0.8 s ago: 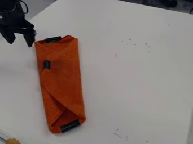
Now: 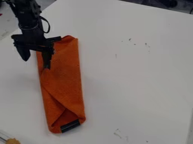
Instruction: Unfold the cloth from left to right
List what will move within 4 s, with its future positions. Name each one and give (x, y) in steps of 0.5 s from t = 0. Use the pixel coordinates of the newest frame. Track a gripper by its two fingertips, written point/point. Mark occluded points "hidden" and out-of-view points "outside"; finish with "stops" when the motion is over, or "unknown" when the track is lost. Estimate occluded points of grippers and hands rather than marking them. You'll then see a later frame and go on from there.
orange cloth: (61, 84) (61, 84) (61, 84) (61, 84) (65, 85) (69, 85) (76, 82) (87, 81) (91, 80)
black robot gripper: (26, 61)/(46, 64) (33, 64)/(48, 66) (41, 67)/(50, 68) (49, 69)/(52, 70) (57, 66)/(59, 67) (72, 61)/(74, 62) (107, 59)/(109, 59) (120, 64)/(122, 65) (125, 67)/(137, 69)

